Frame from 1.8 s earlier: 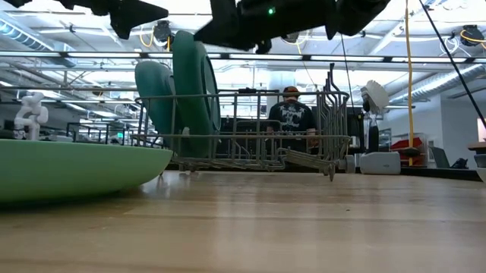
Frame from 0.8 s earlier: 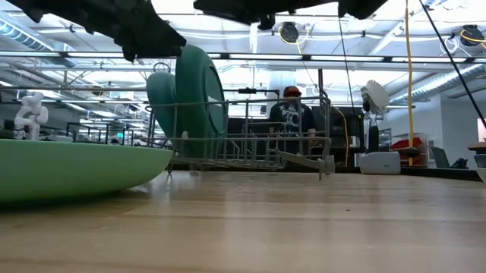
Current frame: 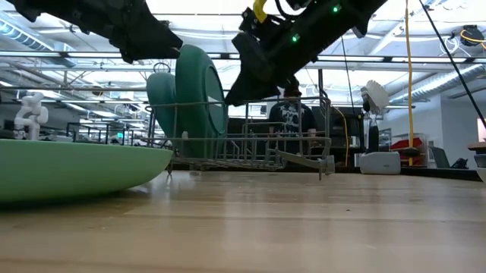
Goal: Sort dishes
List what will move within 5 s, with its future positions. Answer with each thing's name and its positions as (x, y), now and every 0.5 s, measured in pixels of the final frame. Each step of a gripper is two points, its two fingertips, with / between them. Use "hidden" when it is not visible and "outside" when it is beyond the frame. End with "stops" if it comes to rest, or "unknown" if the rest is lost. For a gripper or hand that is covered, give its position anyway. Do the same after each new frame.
wire dish rack: (239, 132) (246, 131) (266, 127) stops
teal plate: (171, 113) (177, 113) (194, 114) hidden hidden hidden hidden hidden hidden hidden hidden
light green plate: (46, 171) (46, 171) (46, 171) (46, 171) (46, 171) (46, 171) (46, 171) (46, 171) (47, 170) (65, 144) (114, 114)
robot's left gripper: (181, 55)/(183, 43) (182, 58)/(186, 49) (184, 54)/(189, 47) (181, 62)/(184, 55) (183, 41)/(183, 32) (179, 34)/(177, 23) (125, 64)/(100, 42) outside outside outside outside
robot's right gripper: (226, 102)/(232, 103) (227, 108)/(232, 111) (230, 112)/(235, 115) (246, 125)/(250, 128) (247, 116)/(251, 117) (228, 90)/(233, 91) (187, 1)/(192, 10) (196, 5)/(200, 14) outside/(200, 5) outside outside

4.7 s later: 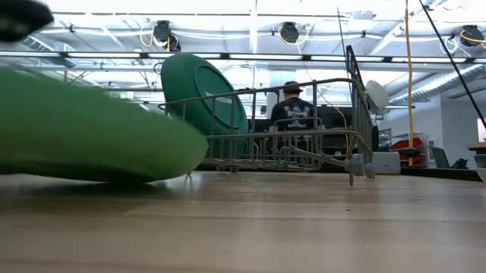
dark green plate: (205, 108) (205, 108) (206, 108) (207, 110) (210, 115) (212, 119) stops
light green plate: (76, 127) (139, 105) (201, 82) (252, 66) (253, 80) (253, 90) (250, 95) (247, 101) stops
robot's left gripper: outside outside outside (247, 30)/(248, 28) (249, 42)/(250, 41) (251, 35)/(251, 34) (245, 53)/(246, 50) (245, 56)/(246, 50) (246, 46)/(247, 39) (246, 48)/(247, 24) (241, 48)/(245, 27)

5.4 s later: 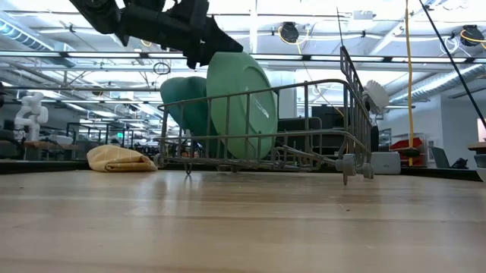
light green plate: (242, 105) (241, 104) (252, 100) (262, 96) (262, 92) (256, 87) (254, 88) (251, 90) (248, 91) stops
robot's left gripper: (238, 57)/(243, 48) (233, 60)/(238, 63) (226, 64)/(231, 68) (223, 64)/(234, 62) (232, 60)/(236, 56) (238, 52)/(238, 52) (237, 50)/(237, 50) (232, 58)/(232, 58) (225, 70)/(225, 70) (223, 79)/(223, 75) (217, 90)/(218, 85)

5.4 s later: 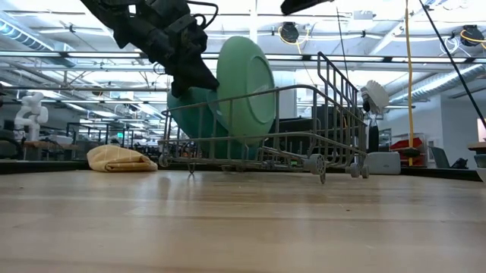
light green plate: (245, 90) (238, 94) (237, 92) (232, 94) (226, 104) (223, 106) (223, 106) (221, 108) stops
robot's left gripper: (218, 88)/(218, 86) (218, 85)/(218, 84) (218, 81)/(218, 79) (207, 76)/(208, 74) (196, 65)/(196, 64) (191, 62)/(192, 61) (197, 53)/(197, 53) (196, 54)/(196, 54) (177, 43)/(177, 42) (174, 69)/(179, 60) (194, 80)/(200, 70)
robot's right gripper: (281, 12)/(282, 15) (260, 40)/(264, 39) (249, 59)/(254, 58) (242, 75)/(247, 74) (242, 83)/(247, 81) (242, 82)/(248, 81) (244, 84)/(249, 83) (247, 88)/(252, 87) (257, 91)/(260, 88) (257, 84)/(260, 83) (252, 78)/(255, 76)

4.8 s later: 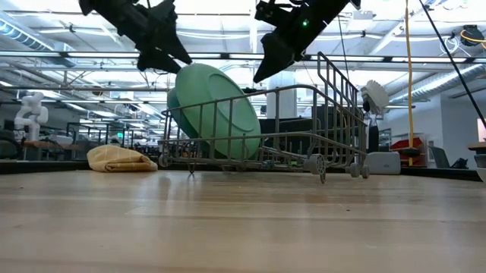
light green plate: (218, 111) (219, 109) (218, 100) (223, 90) (226, 97) (230, 103) stops
robot's left gripper: (185, 74)/(192, 64) (203, 77)/(206, 71) (208, 63)/(208, 60) (208, 46)/(207, 44) (209, 50)/(209, 48) (216, 63)/(216, 62) (217, 71)/(217, 65) (217, 64)/(216, 56) (217, 65)/(216, 54) (217, 66)/(215, 47) (215, 59)/(213, 40)
robot's right gripper: (254, 81)/(257, 79) (252, 78)/(255, 77) (252, 78)/(255, 77) (251, 76)/(255, 75) (250, 74)/(253, 73) (251, 65)/(254, 65) stops

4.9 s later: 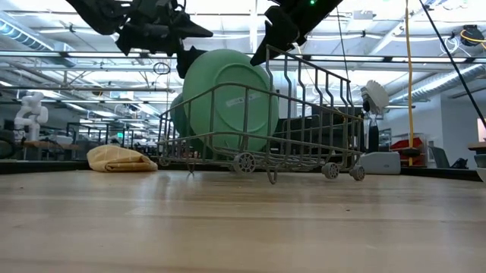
dark green plate: (216, 125) (216, 125) (216, 125) (216, 125) (216, 125) (216, 125) (207, 123) (204, 121) stops
teal plate: (205, 124) (205, 124) (205, 124) (205, 124) (205, 124) (205, 124) (192, 121) (188, 120) stops
light green plate: (230, 104) (232, 109) (228, 117) (224, 123) (224, 123) (224, 123) (216, 120) stops
robot's left gripper: (215, 55)/(212, 35) (214, 60)/(213, 42) (206, 39)/(206, 21) (192, 51)/(188, 35) (183, 87)/(171, 88) (178, 121)/(166, 127) (180, 118)/(172, 119) (224, 89)/(221, 79) (185, 81)/(177, 78) (169, 99)/(159, 99) (167, 122)/(154, 123)
robot's right gripper: (251, 64)/(255, 64) (251, 64)/(255, 64) (251, 64)/(255, 64) (235, 35)/(238, 37) (228, 7)/(231, 11) (228, 3)/(230, 7) (228, 3)/(230, 7) (228, 3)/(230, 7) (246, 21)/(248, 29) (267, 24)/(266, 35) (310, 14)/(306, 21)

